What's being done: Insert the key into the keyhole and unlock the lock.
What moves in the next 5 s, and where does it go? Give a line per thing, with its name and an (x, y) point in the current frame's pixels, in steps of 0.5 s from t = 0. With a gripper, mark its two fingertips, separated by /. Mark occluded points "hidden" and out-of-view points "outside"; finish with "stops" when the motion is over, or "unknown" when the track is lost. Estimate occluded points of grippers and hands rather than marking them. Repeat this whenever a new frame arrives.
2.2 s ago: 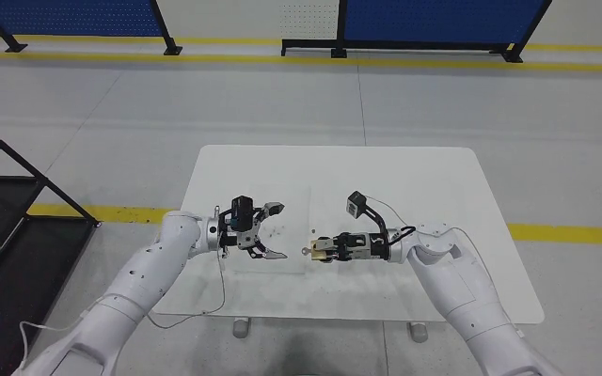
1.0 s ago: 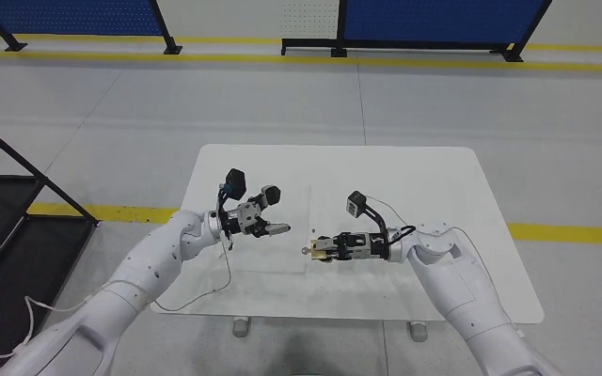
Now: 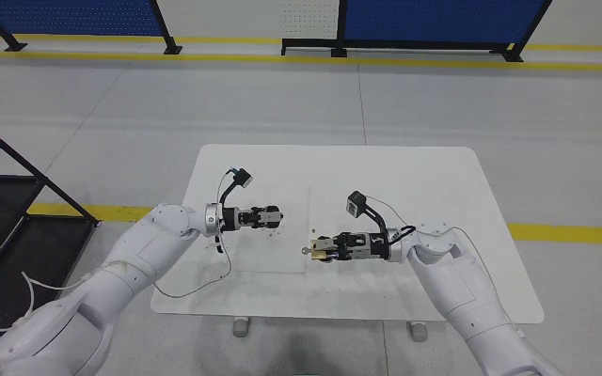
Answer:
robot's left gripper: (280, 216)/(281, 215) (281, 238)/(278, 229) (282, 238)/(277, 226) (288, 250)/(278, 226) (294, 255)/(288, 240) (296, 254)/(292, 243) (300, 253)/(298, 246) (304, 251)/(303, 247) (306, 248)/(306, 247) stops

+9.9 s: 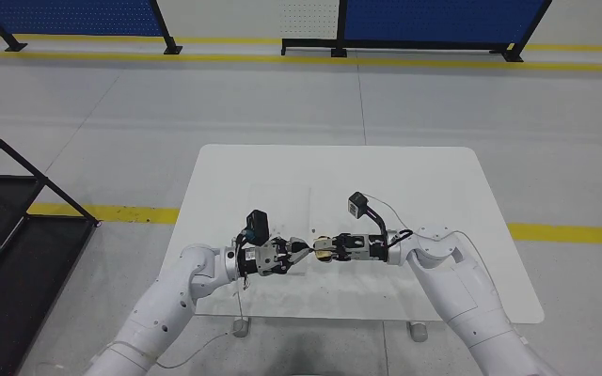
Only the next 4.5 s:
brass padlock: (325, 249) (325, 249) (325, 249) (325, 249) (325, 248) (329, 245) (338, 241) (340, 238) (337, 236) (334, 234)
small silver key: (312, 249) (312, 250) (312, 250) (312, 250) (313, 249) (318, 247) (329, 244) (332, 242) (330, 242) (327, 242)
robot's left gripper: (311, 249)/(311, 249) (311, 249)/(312, 250) (303, 233)/(309, 261) (261, 202)/(279, 251) (238, 194)/(261, 240) stops
robot's right gripper: (314, 247)/(314, 247) (314, 247)/(314, 247) (314, 247)/(314, 247) (314, 247)/(314, 247) (314, 247)/(314, 247) (322, 238)/(322, 238) (333, 234)/(334, 235) (335, 236)/(336, 237) (324, 224)/(349, 238) (322, 207)/(358, 219)

